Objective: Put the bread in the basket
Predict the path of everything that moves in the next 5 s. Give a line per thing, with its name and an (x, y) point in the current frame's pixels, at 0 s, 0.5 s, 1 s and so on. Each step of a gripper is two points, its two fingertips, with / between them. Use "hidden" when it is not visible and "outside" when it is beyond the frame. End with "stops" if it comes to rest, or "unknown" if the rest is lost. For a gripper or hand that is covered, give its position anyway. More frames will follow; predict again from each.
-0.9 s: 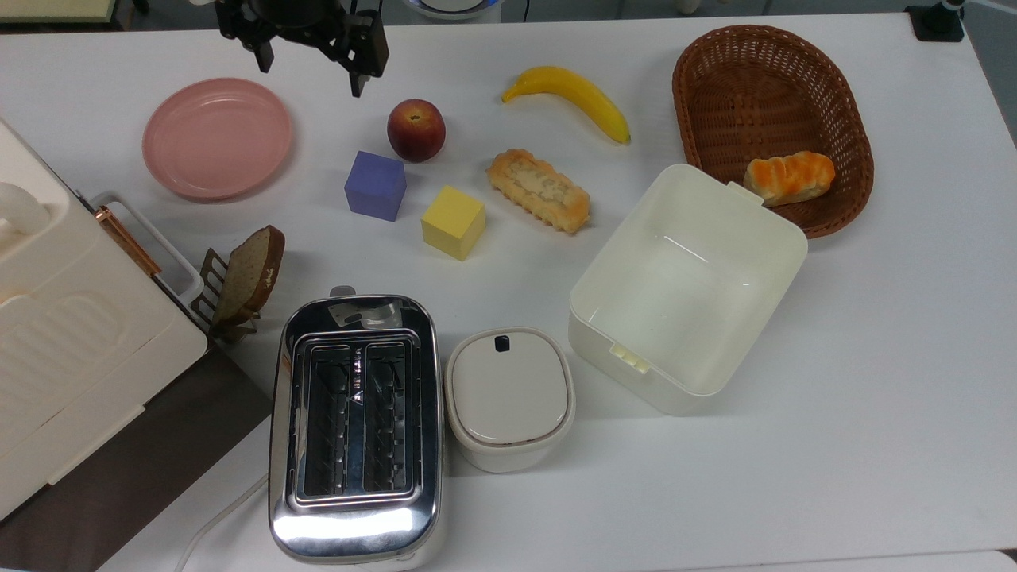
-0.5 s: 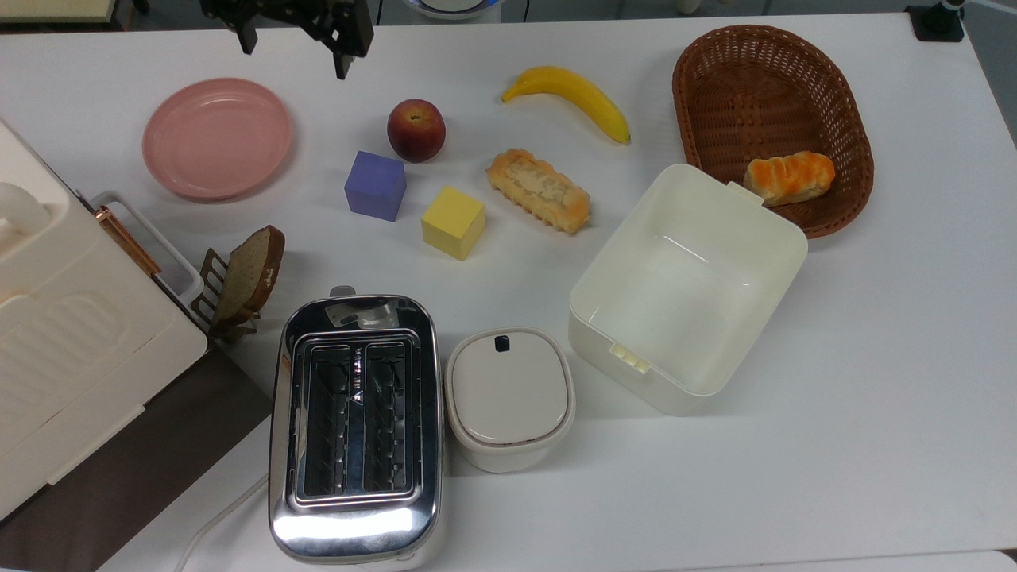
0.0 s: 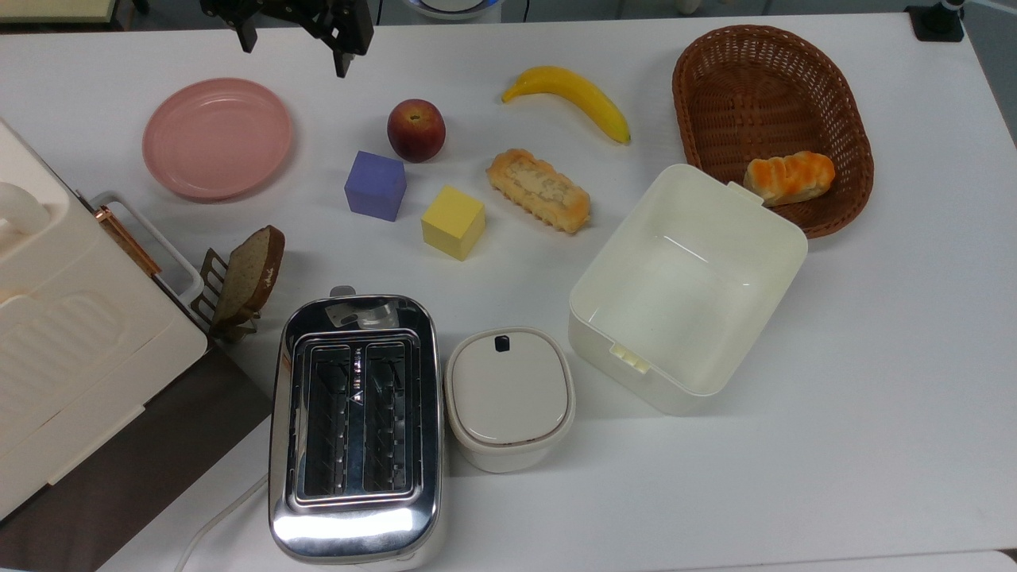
long golden ridged bread: (539, 191) (539, 191) (539, 191) (539, 191) (539, 191) (539, 191) (539, 191) (539, 191) (545, 182) (605, 128) (733, 105)
gripper: (253, 45)/(338, 68) (255, 42)/(339, 65) (256, 42)/(340, 65) (274, 45)/(358, 63) (297, 72)/(378, 52) (351, 105)/(411, 55) (468, 146)/(509, 95) (504, 186)/(542, 141) (518, 212)/(550, 183) (575, 133)/(607, 109) (741, 76)/(781, 59)

